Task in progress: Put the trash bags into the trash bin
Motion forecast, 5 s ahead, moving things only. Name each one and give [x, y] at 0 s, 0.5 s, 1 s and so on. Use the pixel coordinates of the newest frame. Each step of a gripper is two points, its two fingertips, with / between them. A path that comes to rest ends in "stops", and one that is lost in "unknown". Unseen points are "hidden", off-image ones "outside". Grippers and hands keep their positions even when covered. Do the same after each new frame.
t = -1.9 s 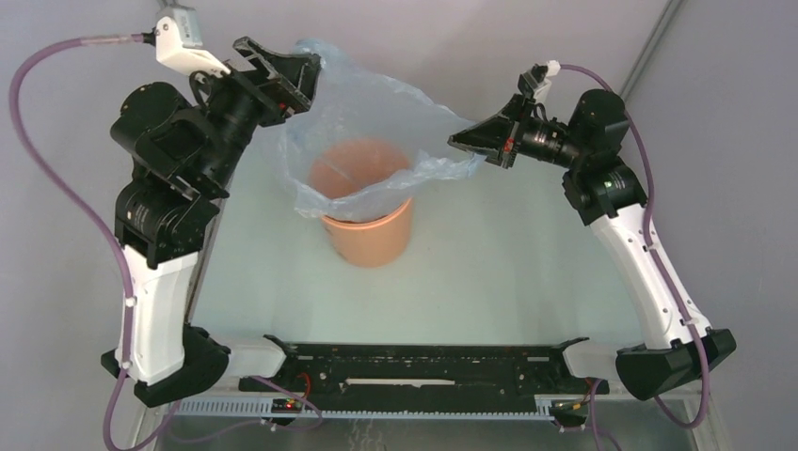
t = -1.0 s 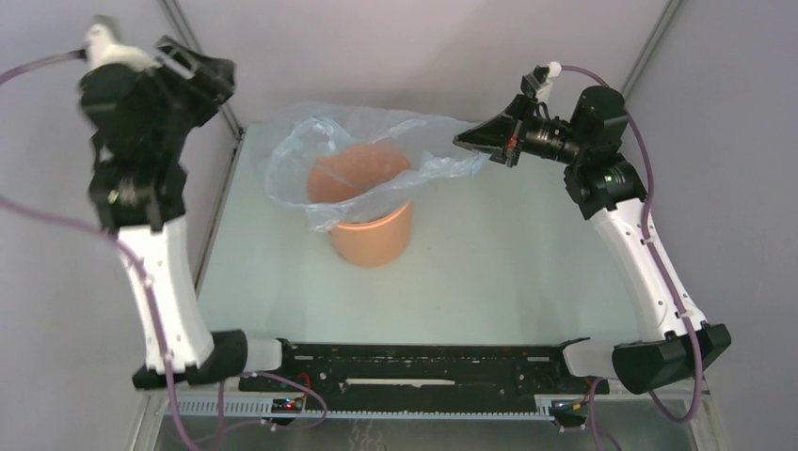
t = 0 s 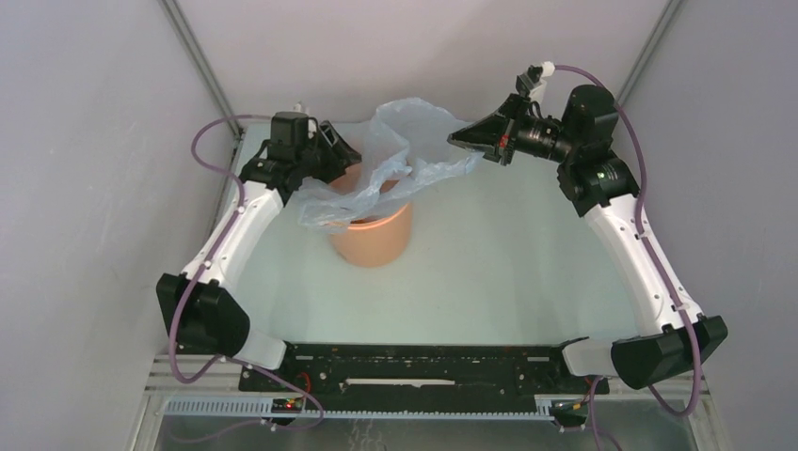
translucent blue trash bag: [389, 166] [384, 170] [379, 174] [383, 176] [383, 174] [378, 178] [375, 181] [379, 190] stops
robot's left gripper: [346, 170]/[361, 158] [345, 179]/[368, 164] [288, 166]/[314, 145] [311, 193]/[322, 183] [350, 199]/[357, 194] [313, 183]/[341, 174] [328, 139]/[353, 126] [363, 190]/[381, 183] [289, 165]/[321, 148] [328, 158]/[360, 162] [352, 172]/[372, 176]
robot's right gripper: [449, 137]/[449, 137] [438, 152]/[438, 152] [442, 152]/[442, 152] [441, 154]/[441, 154] [427, 166]/[427, 166] [423, 172]/[423, 172] [428, 171]/[428, 171] [429, 168]/[429, 168] [417, 181]/[417, 181] stops

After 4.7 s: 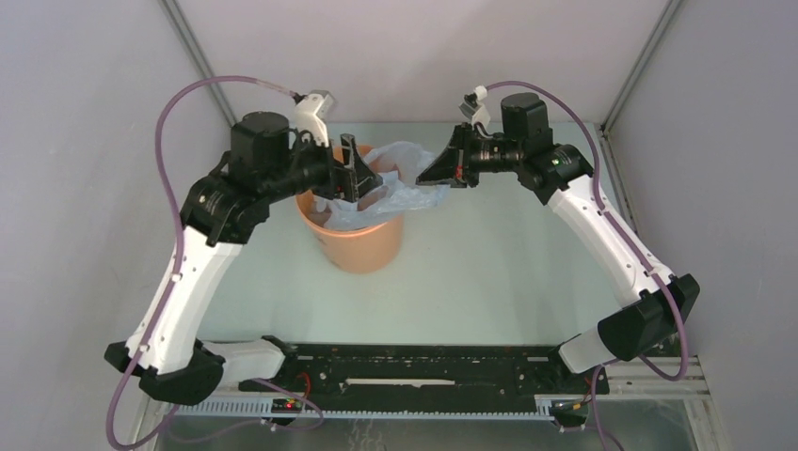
translucent blue trash bag: [380, 187] [378, 188] [366, 190] [348, 190] [359, 190] [381, 193] [407, 195] [426, 195] [429, 192] [423, 193] [413, 196]
orange trash bin: [352, 208] [352, 208] [352, 208] [353, 208] [353, 208] [376, 210] [405, 213] [426, 216] stops
robot's left gripper: [352, 171]/[380, 178] [355, 178]/[379, 185] [349, 169]/[349, 169] [257, 166]/[257, 166] [271, 162]/[271, 162] [298, 177]/[298, 177] [345, 183]/[345, 183] [358, 192]/[358, 192] [335, 172]/[335, 172] [338, 171]/[338, 171] [342, 172]/[342, 172]
robot's right gripper: [417, 181]/[417, 181] [416, 182]/[416, 182] [418, 189]/[418, 189] [437, 192]/[437, 192] [447, 200]/[452, 200] [418, 203]/[421, 204] [447, 203]/[450, 205] [483, 208]/[497, 212] [505, 160]/[535, 163] [452, 159]/[479, 165] [418, 206]/[428, 204]

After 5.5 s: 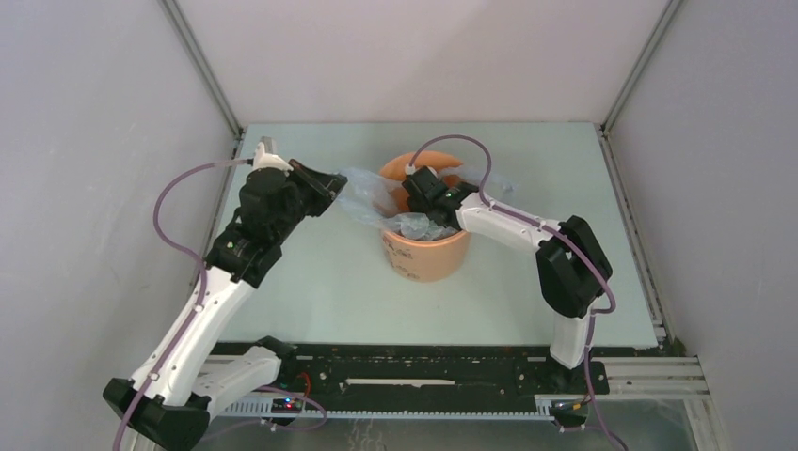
robot's left gripper: [345, 177]/[345, 177] [346, 181]/[346, 181] [343, 181]/[345, 179] [326, 182]/[356, 169] [345, 174]/[370, 168] [361, 175]/[364, 175] [346, 162]/[346, 162] [349, 169]/[349, 169] [351, 202]/[356, 198] [310, 207]/[335, 185] [320, 204]/[334, 179]
robot's right gripper: [422, 234]/[430, 232] [405, 221]/[431, 215] [416, 173]/[449, 169] [490, 162]/[516, 167] [474, 163]/[493, 168] [478, 161]/[488, 164] [494, 152]/[494, 152] [491, 157]/[491, 157] [488, 186]/[491, 188] [513, 162]/[537, 183] [481, 177]/[499, 198]

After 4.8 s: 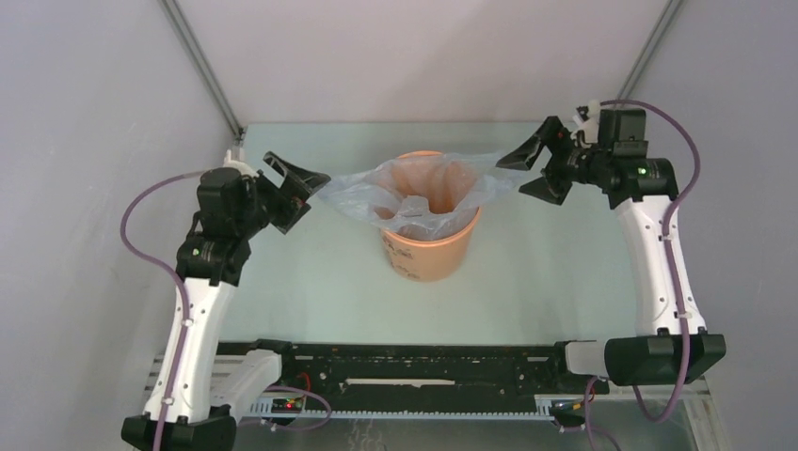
robot's left gripper: [309, 203]/[326, 177] [343, 208]/[348, 199] [348, 231]/[348, 231] [361, 235]/[361, 235] [339, 240]/[361, 225] [333, 187]/[352, 176] [360, 164]/[369, 158] [374, 160]/[374, 154] [369, 175]/[376, 171] [369, 171]/[372, 168] [360, 184]/[367, 177]
robot's right gripper: [499, 164]/[519, 188] [485, 193]/[489, 198] [500, 225]/[500, 225] [494, 233]/[494, 233] [503, 214]/[521, 227] [490, 164]/[498, 172] [486, 150]/[490, 155] [476, 160]/[478, 165] [470, 168]/[471, 172] [470, 162]/[470, 162] [471, 163]/[471, 163]

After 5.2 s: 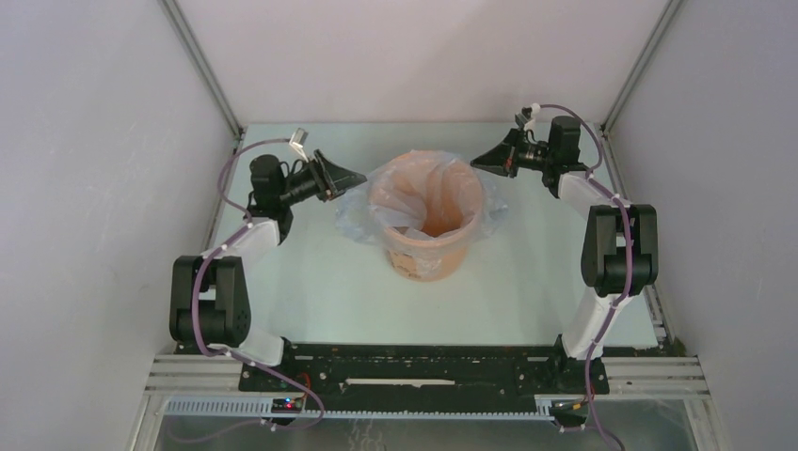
robot's left gripper: [360, 182]/[365, 177] [368, 190]/[368, 189] [363, 190]/[363, 190] [370, 201]/[370, 201] [369, 204]/[369, 204] [368, 204]/[368, 204] [368, 204]/[368, 204] [351, 210]/[366, 201] [318, 210]/[342, 194] [354, 241]/[363, 234] [355, 250]/[376, 236]
robot's right gripper: [471, 162]/[471, 162] [472, 160]/[472, 160] [475, 169]/[475, 169] [496, 159]/[499, 170] [478, 156]/[482, 164] [472, 168]/[472, 168] [483, 178]/[483, 178] [481, 194]/[483, 196] [499, 179]/[512, 194] [473, 220]/[479, 227] [503, 209]/[517, 224]

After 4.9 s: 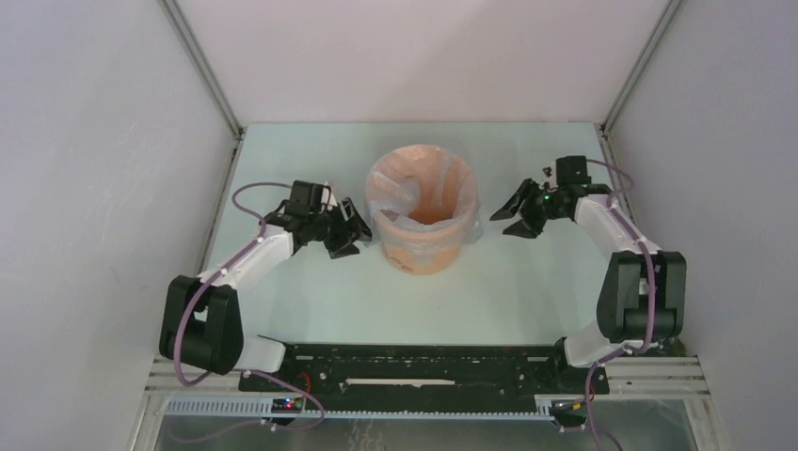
robot's left gripper: [359, 250]/[377, 238] [317, 244]/[347, 230] [337, 233]/[359, 220] [352, 230]/[373, 216] [354, 230]/[375, 216] [350, 232]/[372, 218] [351, 230]/[373, 215] [355, 233]/[376, 218] [357, 239]/[378, 224] stops
robot's right gripper: [492, 218]/[504, 231] [475, 162]/[496, 167] [411, 196]/[420, 194] [409, 230]/[422, 226] [406, 224]/[427, 219] [414, 198]/[429, 195] [417, 225]/[428, 223] [408, 219]/[427, 215] [404, 227]/[419, 225] [402, 220]/[424, 216] [408, 192]/[432, 190]

